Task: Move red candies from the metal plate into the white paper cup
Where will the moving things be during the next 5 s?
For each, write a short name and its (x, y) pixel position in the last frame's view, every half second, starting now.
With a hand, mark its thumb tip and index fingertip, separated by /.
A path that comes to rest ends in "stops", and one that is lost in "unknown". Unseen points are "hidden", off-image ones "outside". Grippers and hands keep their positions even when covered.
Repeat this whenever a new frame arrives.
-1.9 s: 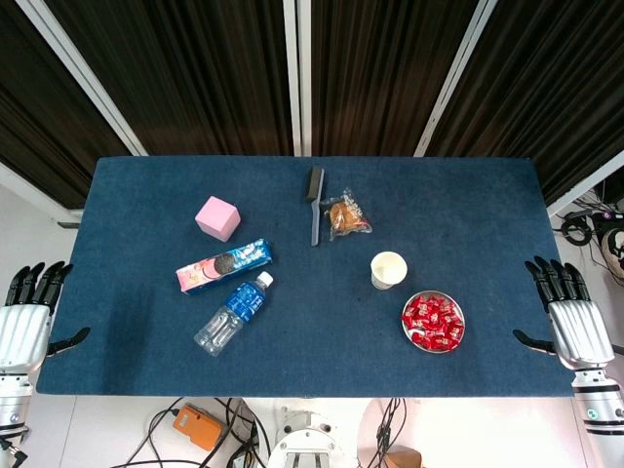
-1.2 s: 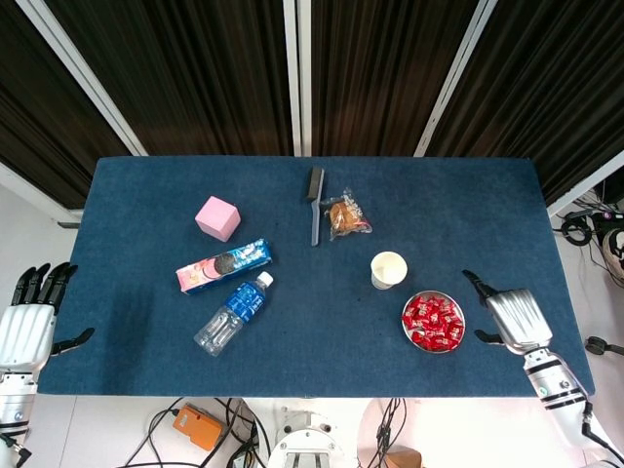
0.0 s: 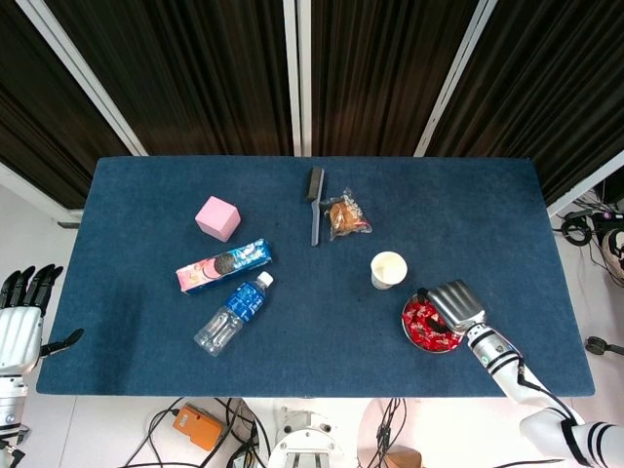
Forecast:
red wrapped candy: (426, 310) (430, 304) (397, 281) (386, 272) stops
red wrapped candy: (410, 312) (410, 312) (410, 312) (410, 312) (410, 312) (410, 312) (410, 301) (401, 270) (390, 265) (387, 271) (387, 271)
right robot hand: (427, 319)/(421, 300) (428, 311)/(428, 297) (406, 280)/(404, 266) (408, 282)/(400, 262) (417, 305)/(408, 284) (416, 318)/(410, 302) (411, 307)/(409, 295) (402, 276)/(400, 264) (402, 268)/(396, 248) (442, 298)/(434, 276) (444, 309)/(435, 290)

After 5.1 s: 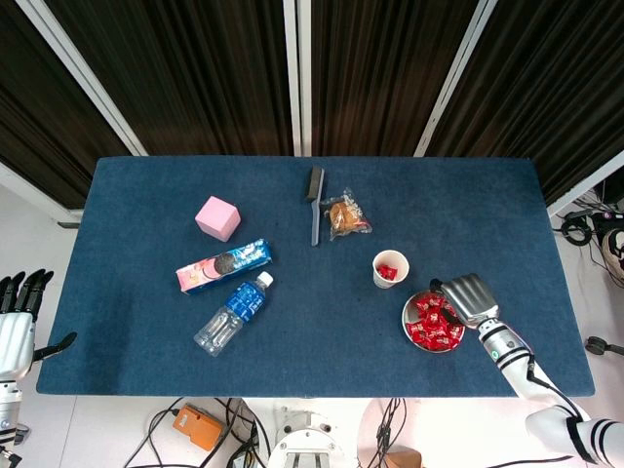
red wrapped candy: (435, 302) (433, 302) (419, 283) (396, 266) (387, 269) stops
red wrapped candy: (421, 306) (417, 304) (417, 304) (417, 304) (417, 304) (417, 304) (417, 304) (419, 306) (411, 287) (393, 262) (394, 266)
right robot hand: (442, 310)/(433, 291) (436, 311)/(430, 295) (418, 290)/(415, 277) (404, 277)/(399, 261) (417, 289)/(408, 268) (426, 313)/(416, 290) (426, 316)/(418, 295) (423, 314)/(419, 298) (415, 295)/(411, 280) (400, 269)/(395, 251) (415, 280)/(407, 258)

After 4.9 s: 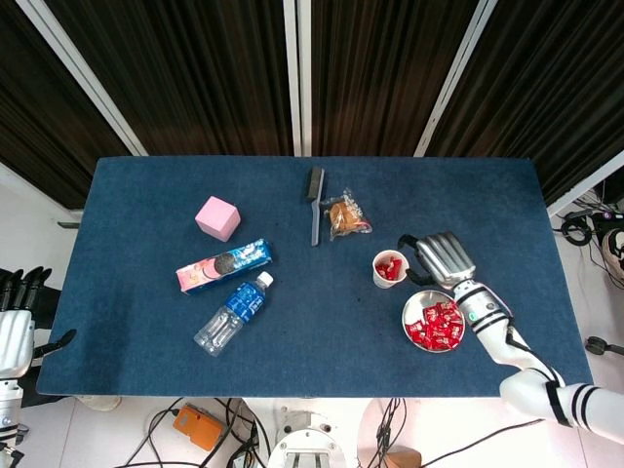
red wrapped candy: (431, 314) (431, 314) (431, 314) (430, 303) (415, 267) (391, 260) (385, 264) stops
red wrapped candy: (415, 328) (415, 328) (415, 328) (416, 325) (419, 321) (419, 321) (419, 321) (419, 321) (419, 321) (422, 310) (400, 280)
right robot hand: (407, 270)/(399, 247) (449, 322)/(441, 301) (433, 323)/(425, 303) (427, 310)/(426, 297) (410, 274)/(411, 262) (395, 275)/(390, 262) (414, 312)/(407, 292) (426, 332)/(420, 309) (424, 332)/(418, 311) (418, 315)/(418, 302) (398, 286)/(396, 272)

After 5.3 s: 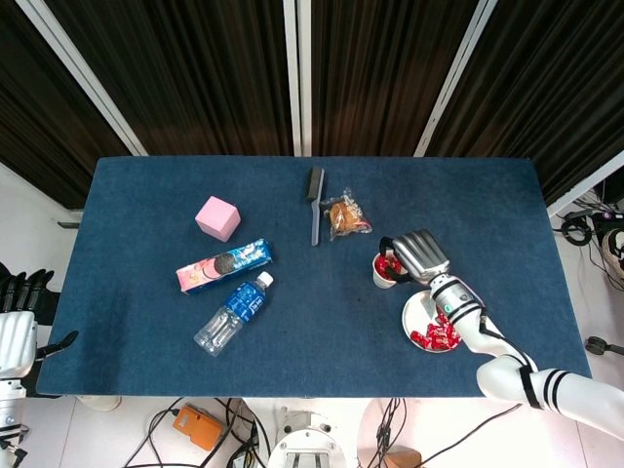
red wrapped candy: (446, 307) (446, 307) (446, 307) (446, 307) (442, 296) (416, 271) (395, 262) (386, 266) stops
right robot hand: (386, 268)/(383, 254) (428, 292)/(419, 270) (455, 311)/(446, 291) (451, 313)/(446, 297) (443, 301)/(442, 289) (415, 276)/(415, 266) (411, 275)/(408, 261) (432, 293)/(426, 271) (453, 324)/(446, 303) (452, 326)/(444, 306) (447, 318)/(441, 301)

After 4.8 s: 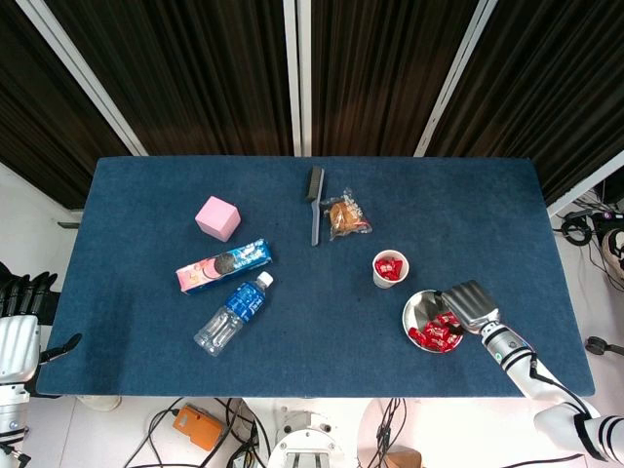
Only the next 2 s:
red wrapped candy: (447, 319) (446, 297) (399, 262) (389, 257) (386, 255)
right robot hand: (449, 327)/(441, 307) (444, 304)/(442, 292) (398, 269)/(394, 256) (396, 266)/(388, 249) (429, 272)/(423, 253)

